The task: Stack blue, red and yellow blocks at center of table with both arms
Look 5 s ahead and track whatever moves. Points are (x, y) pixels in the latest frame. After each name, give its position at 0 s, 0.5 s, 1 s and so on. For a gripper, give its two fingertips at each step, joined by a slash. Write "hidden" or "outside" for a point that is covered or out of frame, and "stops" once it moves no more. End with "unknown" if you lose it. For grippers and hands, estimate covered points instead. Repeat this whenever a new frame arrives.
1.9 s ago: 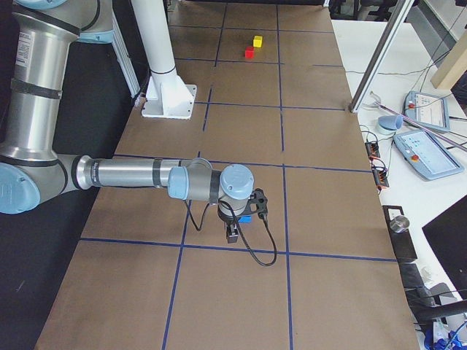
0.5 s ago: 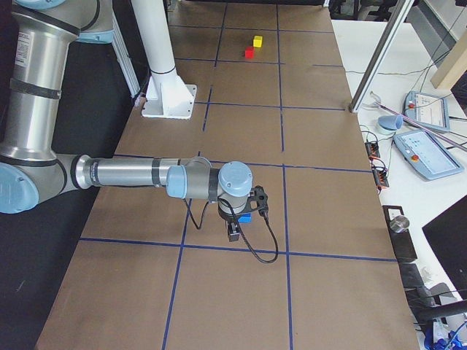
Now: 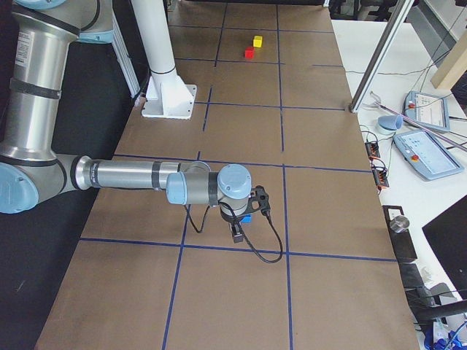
blue block: (244, 214) (244, 214) (244, 214) (246, 207) (249, 186) (253, 164) (256, 144) (256, 126) (257, 109) (257, 102) (257, 102)
robot's left gripper: outside outside outside outside outside outside outside outside outside outside (258, 8)/(255, 14)
robot's right gripper: (231, 212)/(239, 236) (244, 197)/(248, 219) (251, 192)/(252, 212) (250, 198)/(250, 218) (245, 204)/(246, 222) (248, 198)/(248, 209) (257, 128)/(256, 137) (261, 96)/(259, 104) (259, 97)/(257, 104) (256, 94)/(255, 106) (262, 82)/(261, 97)

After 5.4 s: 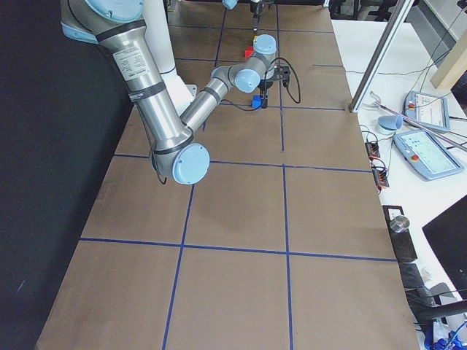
robot's left gripper: (257, 26)/(255, 32) (250, 42)/(249, 48) (248, 47)/(247, 54) (249, 49)/(248, 53) (256, 55)/(255, 59) (254, 69)/(253, 73) (257, 83)/(256, 89) (258, 87)/(257, 93) (258, 86)/(256, 95) (264, 69)/(262, 78) (269, 34)/(265, 41)
robot's right gripper: (263, 91)/(264, 107) (263, 99)/(264, 114) (264, 100)/(265, 115) (264, 101)/(264, 117) (265, 116)/(267, 132) (265, 138)/(270, 155) (264, 144)/(269, 161) stops

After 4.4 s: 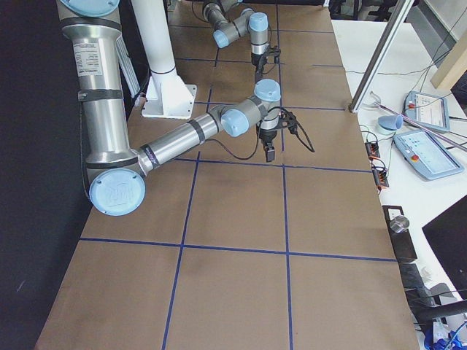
yellow block: hidden hidden (258, 42) (258, 42) (258, 42) (258, 42) (258, 42) (259, 45) (260, 60) (261, 74) hidden
robot's left gripper: (261, 76)/(259, 86) (269, 42)/(265, 49) (267, 21)/(263, 28) (266, 25)/(264, 32) (266, 30)/(265, 37) (262, 35)/(260, 41) (257, 39)/(255, 44) (262, 37)/(261, 41) (255, 55)/(255, 60) (259, 76)/(258, 83) (259, 82)/(259, 89)

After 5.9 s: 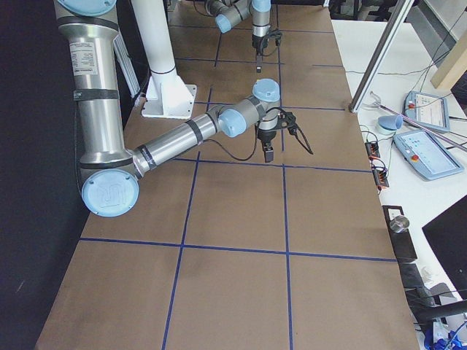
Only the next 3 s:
robot's left gripper: (260, 62)/(259, 71) (266, 24)/(262, 31) outside/(261, 3) outside outside outside outside
robot's right gripper: (264, 143)/(268, 161) (273, 157)/(277, 177) (265, 184)/(272, 207) (260, 193)/(267, 216) (259, 194)/(266, 217) stops

